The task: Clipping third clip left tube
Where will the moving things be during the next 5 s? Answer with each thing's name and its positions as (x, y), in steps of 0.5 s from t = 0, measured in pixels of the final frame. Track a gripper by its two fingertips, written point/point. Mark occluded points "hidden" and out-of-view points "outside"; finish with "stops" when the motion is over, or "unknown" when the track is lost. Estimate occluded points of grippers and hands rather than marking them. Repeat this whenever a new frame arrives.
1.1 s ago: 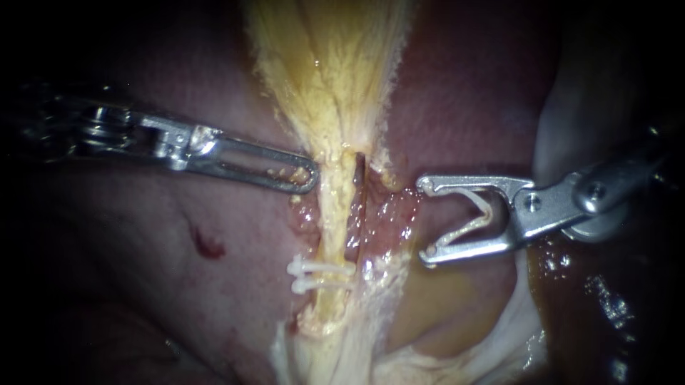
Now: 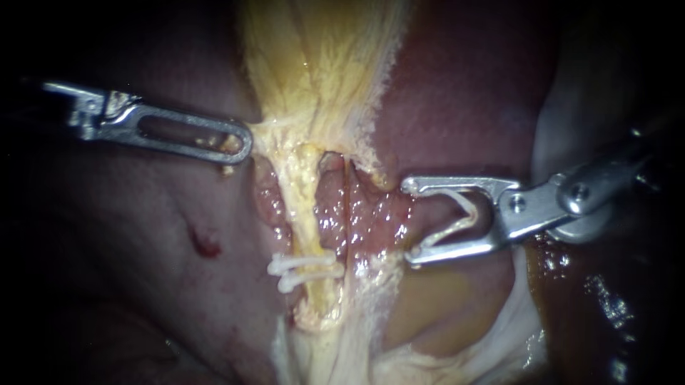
white plastic clip: (445, 219) (381, 229) (370, 219) (358, 218) (322, 230) (303, 239) (292, 245) (291, 195) (298, 208) (316, 239) (316, 253)
pale yellow duct: (307, 233) (311, 234) (312, 233) (312, 232) (309, 233) (304, 233) (303, 233) (315, 220) (318, 224) (323, 234) (321, 239)
left gripper: (252, 140)/(248, 147) (260, 149)/(257, 154) (262, 149)/(259, 154) (262, 149)/(259, 154) (263, 149)/(260, 154) stops
right gripper: (404, 185)/(407, 259) (345, 199)/(346, 267) (334, 192)/(335, 256) (325, 191)/(325, 252) (287, 204)/(288, 268) (262, 217)/(270, 275) (250, 227)/(263, 278) (264, 174)/(254, 207) (266, 188)/(262, 227) (275, 219)/(287, 269) (274, 235)/(288, 287)

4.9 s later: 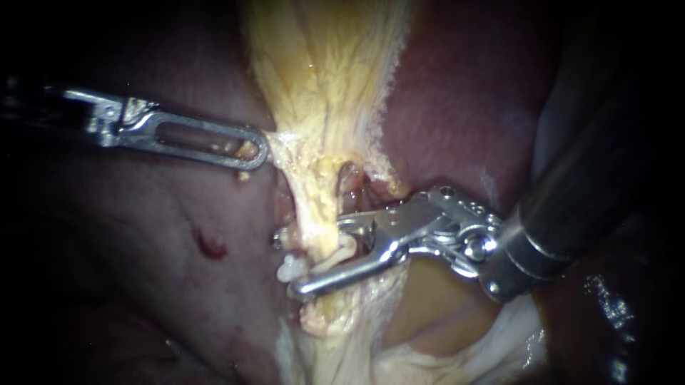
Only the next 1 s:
white plastic clip: (319, 255) (306, 245) (302, 244)
right gripper: (276, 237)/(291, 291) (263, 227)/(277, 274) (262, 237)/(266, 258)

